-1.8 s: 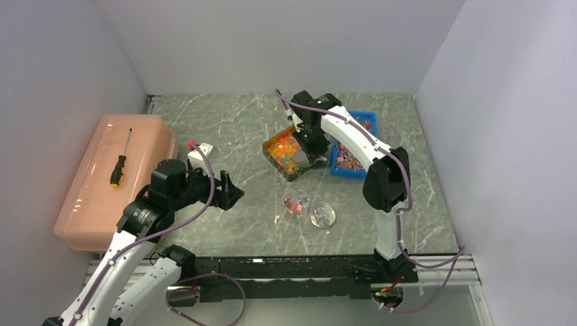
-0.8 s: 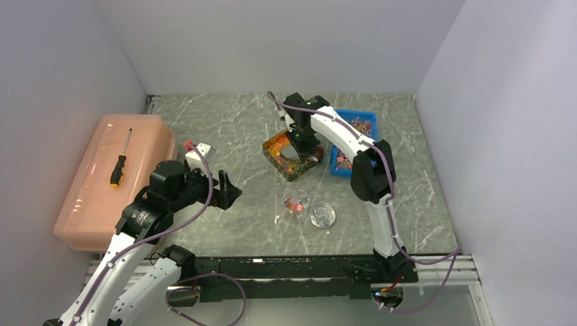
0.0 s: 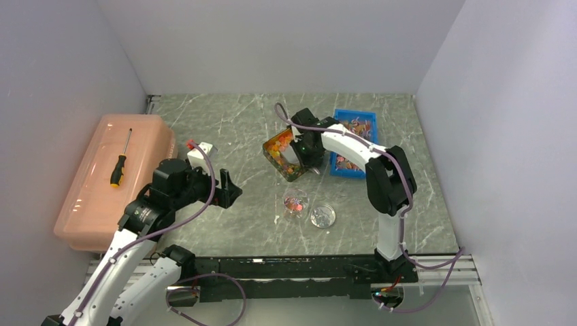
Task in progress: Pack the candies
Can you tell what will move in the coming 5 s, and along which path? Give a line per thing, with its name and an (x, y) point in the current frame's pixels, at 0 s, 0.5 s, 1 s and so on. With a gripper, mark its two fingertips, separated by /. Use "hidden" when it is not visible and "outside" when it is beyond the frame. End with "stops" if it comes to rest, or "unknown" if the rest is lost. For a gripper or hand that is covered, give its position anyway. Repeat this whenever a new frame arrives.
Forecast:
metal scoop: (297, 159) (299, 159) (301, 162) (303, 170) (313, 192) (318, 207) (313, 210) (310, 212) (309, 211) (308, 210) (309, 192)
robot's right gripper: (304, 170)/(307, 168) (307, 172)/(310, 170) (311, 171)/(314, 170) (316, 185)/(320, 183) (326, 207)/(329, 205) (332, 222)/(337, 220) (325, 226)/(330, 225) (321, 229)/(325, 227) (321, 225)/(325, 224) (320, 223)/(324, 221) (319, 205)/(324, 203)

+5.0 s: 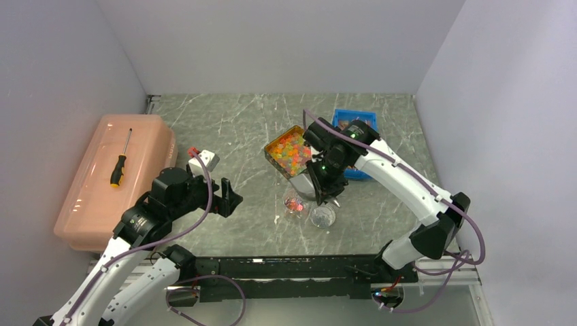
metal scoop: (309, 190) (308, 173) (308, 166) (305, 163) (303, 161) (298, 166) (293, 177) (292, 187) (295, 178) (300, 180) (301, 181)
square tin of colorful candies: (296, 154) (296, 154) (296, 154) (296, 154) (296, 155) (295, 158) (292, 166) (288, 175) stops
robot's right gripper: (319, 203)/(324, 202) (316, 183)/(321, 182) (315, 175)/(319, 173) (313, 172)/(317, 171) (309, 169)/(313, 168) (306, 179)/(309, 177) (304, 192)/(308, 190) (304, 201)/(307, 199) (307, 189)/(311, 187) (313, 191)/(316, 189) (311, 192)/(315, 191)

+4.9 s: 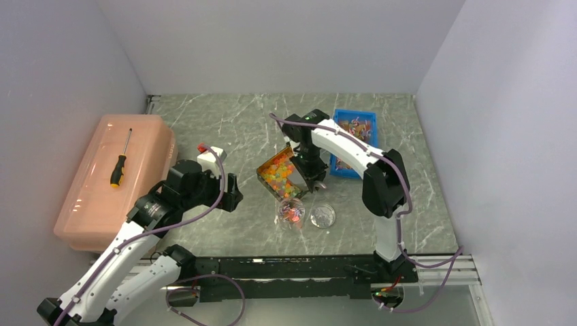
metal scoop: (302, 181) (297, 179) (299, 173) (302, 168) (305, 167) (308, 166) (310, 165) (309, 165) (307, 167) stops
square tin of colorful candies: (286, 175) (287, 175) (291, 172) (296, 169) (298, 166) (300, 164) (301, 162) (300, 161) (296, 164) (293, 168) (294, 170)
robot's right gripper: (312, 192)/(316, 190) (307, 192)/(310, 190) (302, 183)/(305, 182) (307, 183)/(311, 182) (314, 177)/(317, 176) (314, 175)/(318, 174) (312, 175)/(316, 174) (311, 175)/(315, 174) (308, 175)/(312, 174) (305, 181)/(308, 179) (307, 181)/(310, 179)

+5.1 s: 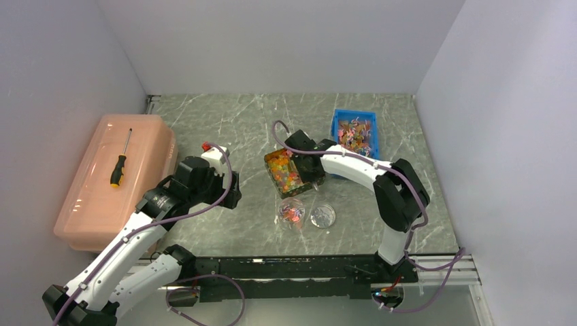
metal scoop: (304, 170) (307, 174) (307, 174) (309, 179) (313, 184) (308, 204) (312, 223) (310, 227) (308, 224) (305, 222) (302, 221)
robot's left gripper: (215, 187)/(240, 195) (215, 188)/(240, 195) (216, 188)/(240, 195) (215, 189)/(240, 196) (215, 189)/(240, 196) (225, 180)/(249, 188) (233, 177)/(254, 186) (232, 178)/(254, 188) (231, 184)/(253, 195) (229, 185)/(251, 196) (226, 183)/(249, 194)
robot's right gripper: (307, 180)/(310, 179) (309, 183)/(313, 181) (311, 186)/(315, 184) (317, 194)/(320, 192) (322, 201)/(326, 199) (321, 222)/(325, 219) (325, 238)/(329, 235) (323, 242)/(326, 239) (321, 241)/(325, 238) (317, 239)/(321, 236) (313, 233)/(317, 232)

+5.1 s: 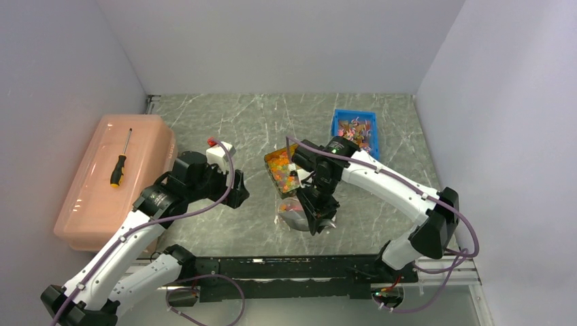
metal scoop: (301, 221) (303, 217) (299, 211) (291, 203) (286, 200) (282, 198) stops
robot's left gripper: (226, 183)/(248, 194) (225, 183)/(248, 193) (226, 183)/(249, 194) (238, 183)/(258, 193) (246, 190)/(260, 193) (250, 191)/(259, 192) (255, 191)/(257, 191) stops
robot's right gripper: (313, 233)/(317, 231) (314, 230)/(318, 229) (313, 224)/(317, 223) (305, 222)/(308, 218) (303, 213)/(305, 209) (294, 203)/(296, 198) (292, 206)/(293, 201) (294, 205)/(296, 197) (298, 207)/(302, 191) (302, 207)/(306, 192) (312, 208)/(317, 193)

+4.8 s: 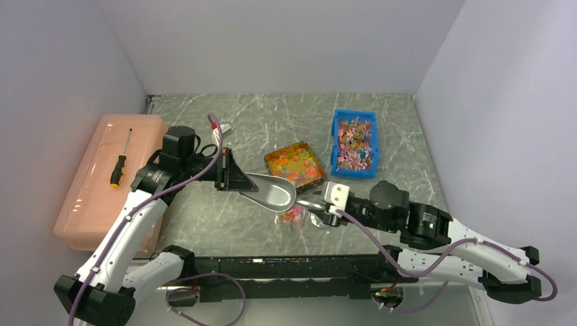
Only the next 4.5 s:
metal scoop: (279, 195) (279, 196) (279, 196) (278, 198) (278, 201) (287, 194) (298, 187) (301, 180) (298, 175) (296, 173)
robot's left gripper: (257, 188)/(257, 188) (258, 189)/(258, 189) (257, 190)/(257, 190) (257, 190)/(257, 190) (255, 190)/(259, 189) (243, 182)/(253, 182) (234, 179)/(246, 180) (233, 185)/(245, 186) (232, 192)/(244, 194) (232, 192)/(244, 195)
robot's right gripper: (309, 208)/(313, 193) (312, 210)/(316, 194) (301, 210)/(304, 196) (301, 207)/(303, 200) (300, 208)/(301, 201) (302, 197)/(305, 191) (300, 184)/(303, 179) (300, 170)/(304, 166) (297, 159)/(301, 156) (293, 160)/(297, 157)

